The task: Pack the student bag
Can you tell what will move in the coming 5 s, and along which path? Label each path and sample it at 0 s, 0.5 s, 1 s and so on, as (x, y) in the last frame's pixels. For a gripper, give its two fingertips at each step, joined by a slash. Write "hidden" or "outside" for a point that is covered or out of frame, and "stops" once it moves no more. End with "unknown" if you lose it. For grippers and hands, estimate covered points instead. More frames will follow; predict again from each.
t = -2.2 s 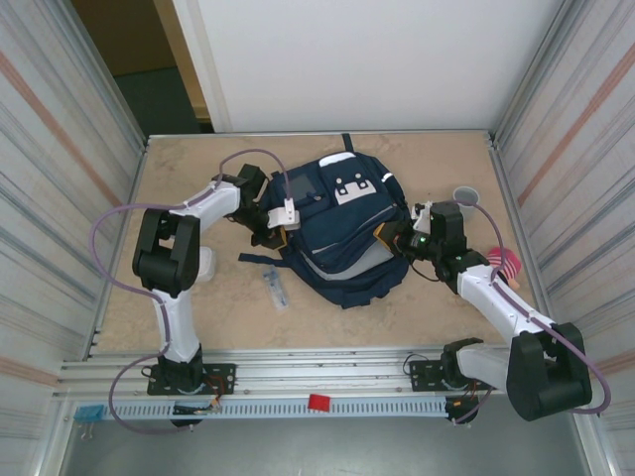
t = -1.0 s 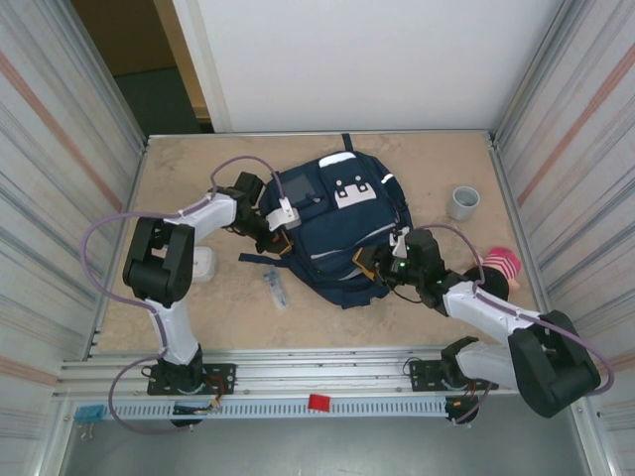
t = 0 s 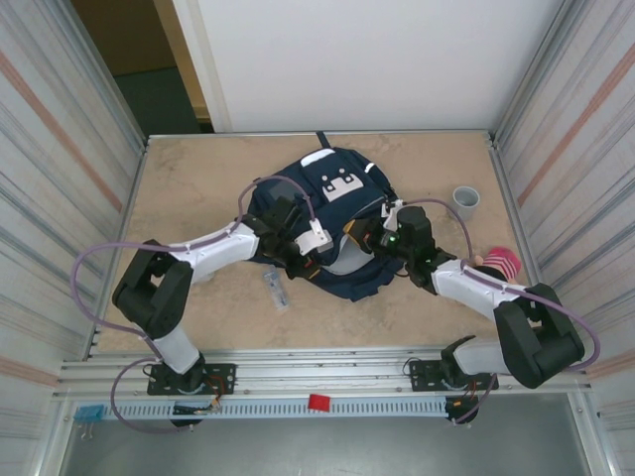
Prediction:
left gripper: (319, 273)/(316, 276) (312, 263)/(310, 266) (313, 249)/(311, 252) (323, 243)/(320, 247) (331, 244)/(329, 248) (334, 244)/(331, 248) (337, 243)/(334, 247) (338, 242)/(335, 246) (331, 246)/(328, 251) (319, 249)/(318, 254) (325, 242)/(325, 247)
right gripper: (344, 229)/(347, 234) (355, 221)/(358, 226) (362, 215)/(365, 219) (380, 207)/(381, 211) (385, 213)/(385, 218) (358, 241)/(359, 249) (351, 250)/(352, 258) (370, 244)/(370, 250) (382, 244)/(382, 250) (379, 252)/(379, 258) (366, 266)/(366, 271)

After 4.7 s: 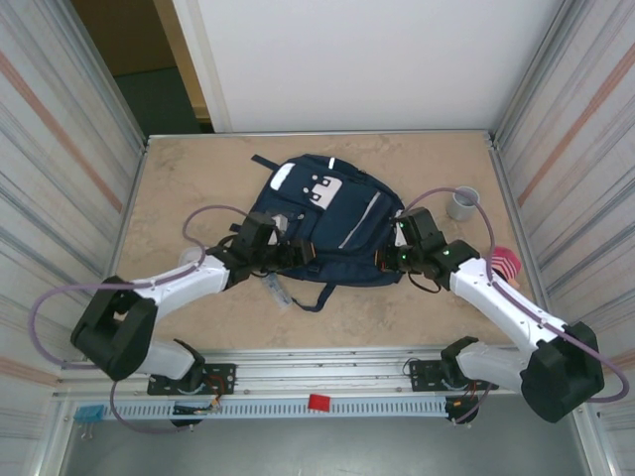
navy blue backpack: (324, 222) (340, 220) (359, 222) (359, 222) (353, 224) (344, 226) stops
left gripper: (315, 249)/(315, 254) (320, 230)/(321, 235) (314, 220)/(311, 233) (324, 242)/(316, 262) (320, 244)/(315, 256) (314, 246)/(304, 264) (312, 248)/(304, 263) (304, 243)/(301, 252) (300, 239)/(298, 247) (334, 273)/(329, 281) (333, 261)/(330, 265)
right gripper: (377, 257)/(377, 262) (354, 268)/(354, 273) (332, 271)/(333, 276) (332, 271)/(333, 276) (346, 270)/(347, 274) (360, 270)/(361, 275) (357, 270)/(358, 275) (355, 267)/(356, 272) (348, 267)/(349, 272) (349, 267)/(350, 272) (354, 266)/(355, 271)

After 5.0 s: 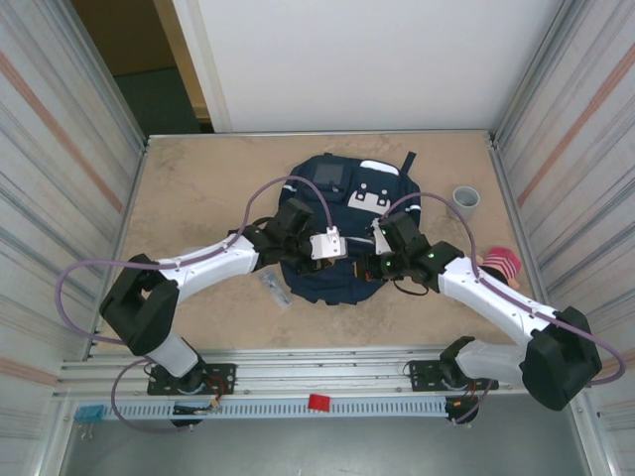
left gripper: (333, 261)/(330, 265) (334, 256)/(331, 260) (337, 262)/(333, 267) (346, 269)/(341, 275) (354, 262)/(351, 265) (344, 264)/(341, 268) (337, 263)/(334, 267) (326, 266)/(322, 272) (317, 268)/(312, 276) (316, 264)/(311, 272) (316, 257)/(312, 262)
right gripper: (354, 266)/(355, 271) (359, 262)/(359, 267) (369, 261)/(369, 266) (376, 262)/(376, 267) (378, 259)/(378, 264) (390, 247)/(389, 252) (402, 232)/(400, 237) (412, 234)/(410, 243) (396, 247)/(394, 258) (381, 254)/(381, 265) (369, 255)/(371, 264)

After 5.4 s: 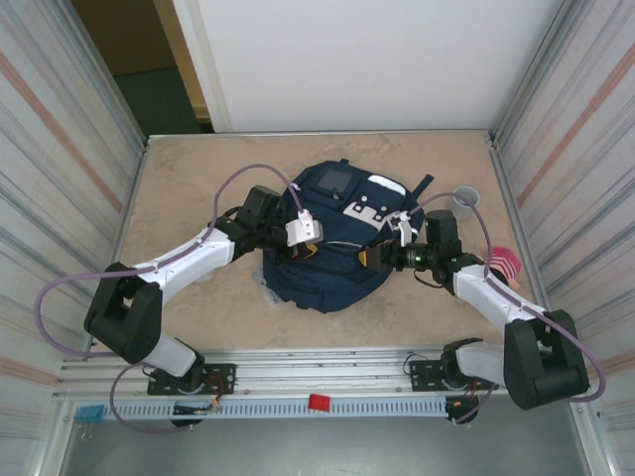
left gripper: (316, 251)/(314, 254) (317, 249)/(314, 252) (318, 248)/(315, 251) (318, 247)/(315, 250) (319, 247)/(316, 250) (318, 246)/(315, 249) (316, 244)/(313, 248) (315, 243)/(312, 247) (317, 246)/(314, 249) (319, 248)/(315, 253) (326, 255)/(320, 267)
right gripper: (359, 255)/(362, 263) (362, 254)/(366, 262) (364, 253)/(367, 261) (364, 253)/(366, 260) (364, 252)/(365, 258) (357, 253)/(358, 259) (348, 256)/(349, 262) (338, 258)/(339, 264) (351, 243)/(368, 262) (357, 237)/(379, 259) (358, 242)/(373, 257)

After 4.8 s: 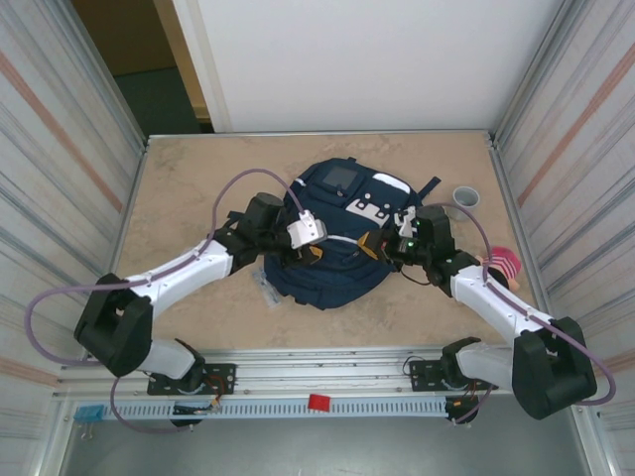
navy blue backpack: (342, 232) (342, 232) (342, 232) (343, 232) (346, 231) (349, 230) (350, 230) (350, 230) (350, 231) (359, 234) (359, 234)
left gripper: (322, 252)/(316, 262) (330, 261)/(325, 275) (347, 259)/(343, 275) (356, 259)/(352, 272) (339, 259)/(337, 266) (318, 256)/(316, 262) (320, 255)/(318, 261) (323, 253)/(321, 259) (316, 251)/(314, 257) (301, 244)/(300, 249) (301, 245)/(300, 250)
right gripper: (358, 242)/(374, 258) (357, 242)/(371, 257) (357, 242)/(372, 257) (358, 242)/(373, 257) (365, 239)/(383, 255) (367, 238)/(387, 254) (352, 246)/(367, 260) (337, 255)/(347, 266) (340, 247)/(347, 256) (354, 255)/(360, 264) (327, 248)/(331, 255)

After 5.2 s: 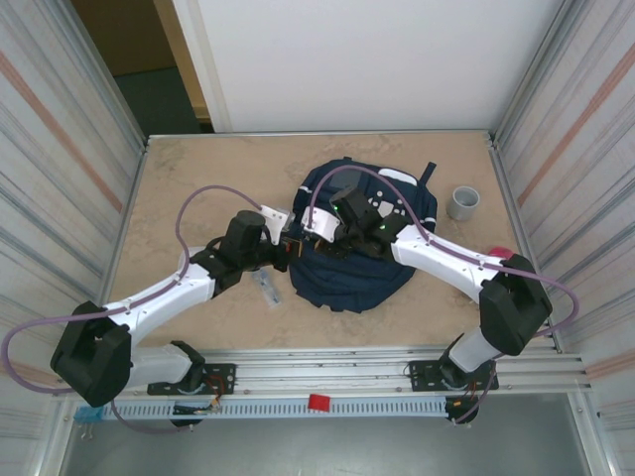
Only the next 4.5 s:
navy blue backpack: (359, 234) (353, 242) (366, 241) (366, 241) (361, 242) (350, 244) (345, 243) stops
left gripper: (302, 246)/(301, 251) (293, 233)/(292, 238) (300, 220)/(299, 228) (306, 211)/(306, 220) (309, 211)/(310, 219) (292, 227)/(293, 235) (274, 225)/(276, 233) (267, 256)/(270, 269) (275, 278)/(242, 300) (280, 282)/(243, 302)
right gripper: (316, 245)/(319, 251) (325, 244)/(331, 250) (335, 249)/(345, 261) (380, 237)/(380, 251) (398, 242)/(394, 253) (381, 241)/(379, 252) (375, 228)/(372, 242) (359, 246)/(357, 260) (352, 252)/(351, 267) (351, 253)/(350, 268)

